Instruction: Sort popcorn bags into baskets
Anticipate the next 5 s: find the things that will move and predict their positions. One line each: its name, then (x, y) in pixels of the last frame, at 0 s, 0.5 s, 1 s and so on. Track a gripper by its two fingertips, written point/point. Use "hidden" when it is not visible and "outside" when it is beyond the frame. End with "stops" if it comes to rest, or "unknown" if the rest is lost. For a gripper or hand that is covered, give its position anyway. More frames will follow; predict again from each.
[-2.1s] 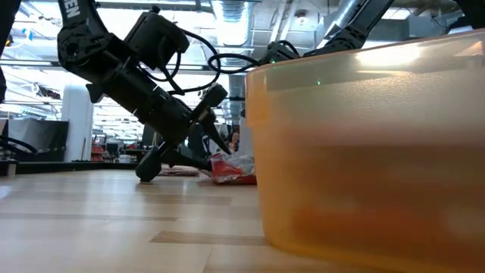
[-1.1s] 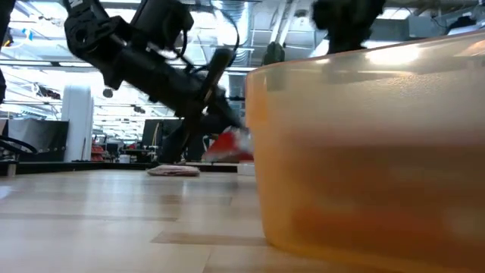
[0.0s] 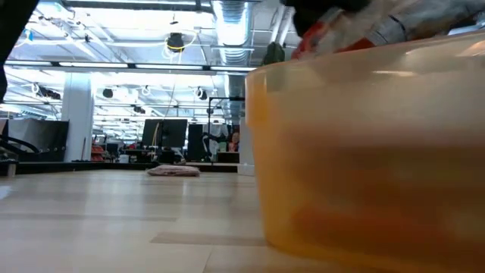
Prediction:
red wrapped popcorn bag: (390, 34) (401, 104) (394, 158) stops
red wrapped popcorn bag: hidden hidden hidden hidden hidden hidden (274, 174) (257, 176) (255, 177) (245, 178) (241, 179)
robot's left gripper: (365, 4)/(365, 4) (385, 42)/(385, 41) (374, 20)/outside outside (198, 109)/(208, 93) (197, 165)/(211, 152) (219, 174)/(237, 158) (219, 175)/(240, 156) (221, 174)/(241, 154) (219, 173)/(236, 158) (232, 174)/(233, 173)
robot's right gripper: (416, 35)/(416, 36) (421, 38)/(421, 40) (412, 48)/(413, 49) (367, 117)/(368, 117) (337, 161)/(338, 161) (321, 193)/(322, 193) (286, 176)/(286, 177) (294, 159)/(294, 159) (284, 194)/(285, 194) (253, 183)/(254, 184) (272, 141)/(272, 142)

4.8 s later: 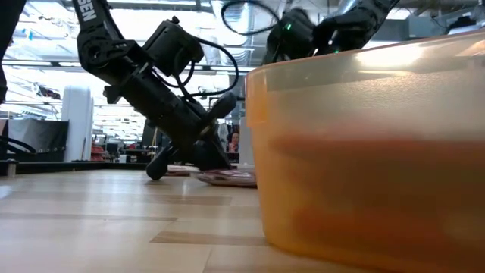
red wrapped popcorn bag: (394, 158) (394, 158) (394, 158) (394, 158) (394, 158) (394, 158) (394, 158) (394, 158) (394, 162) (394, 177) (394, 171)
red wrapped popcorn bag: (239, 178) (238, 177) (233, 174) (234, 143) (240, 73) (269, 13) (319, 8) (342, 21) (360, 43) (406, 93) (409, 114)
robot's left gripper: (229, 174)/(230, 173) (227, 184)/(234, 178) (224, 190)/(245, 170) (234, 180)/(236, 179) (247, 104)/(247, 103) outside outside outside outside outside outside
robot's right gripper: (255, 165)/(256, 165) (295, 158)/(295, 158) (283, 201)/(284, 201) (268, 178)/(269, 178) (329, 88)/(329, 89) (382, 64)/(382, 65) (388, 67)/(389, 69) (386, 67)/(387, 69) (387, 67)/(387, 68) (386, 67)/(388, 69) (420, 51)/(420, 55)

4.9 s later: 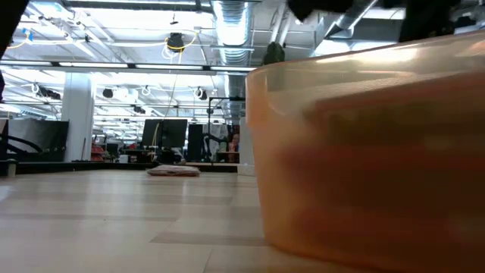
red wrapped popcorn bag: (409, 114) (409, 114) (402, 116) (395, 118) stops
red wrapped popcorn bag: (174, 171) (174, 171) (174, 171) (174, 171) (178, 170) (183, 170) (207, 171) (211, 178) (211, 178) (207, 175) (211, 180)
robot's left gripper: (364, 4)/outside outside outside (206, 37)/(207, 31) (171, 133)/(188, 124) (167, 174)/(189, 165) (182, 190)/(202, 179) (215, 151)/(232, 129) (178, 174)/(197, 158) (205, 187)/(222, 166) (215, 178)/(220, 172)
robot's right gripper: (400, 61)/(401, 64) outside outside outside outside outside outside (327, 101)/(328, 103) (280, 162)/(281, 163) (242, 190)/(242, 190) (238, 161)/(238, 162)

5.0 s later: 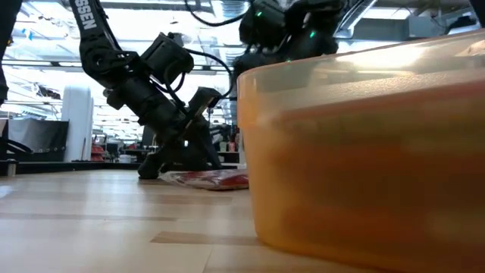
red wrapped popcorn bag: (211, 180) (214, 180) (214, 180) (213, 174) (211, 168) (272, 106) (332, 44) (390, 29) (402, 46) (402, 82) (402, 88)
robot's left gripper: (215, 178)/(220, 172) (231, 165)/(231, 164) (203, 187)/(217, 166) (201, 190)/(215, 168) (206, 186)/(213, 177) (242, 125)/(243, 124) (309, 27)/(309, 27) (365, 36)/(365, 36) (372, 48)/(371, 48) (382, 63)/(378, 61) outside
robot's right gripper: (238, 161)/(238, 162) (301, 62)/(301, 64) (276, 149)/(277, 149) (261, 202)/(262, 202) (246, 177)/(247, 178) (317, 54)/(317, 56) outside (417, 16)/(417, 18) (416, 17)/(416, 19) (418, 19)/(417, 23) (406, 10)/(405, 14)

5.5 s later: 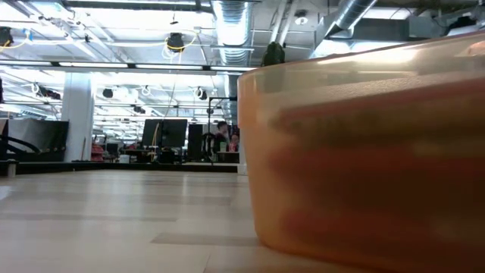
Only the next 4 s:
robot's left gripper: outside outside (124, 23)/(119, 7) (128, 81)/(126, 69) stops
robot's right gripper: outside outside (410, 18)/(407, 23) (385, 66)/(384, 70) (385, 76)/(384, 80) stops

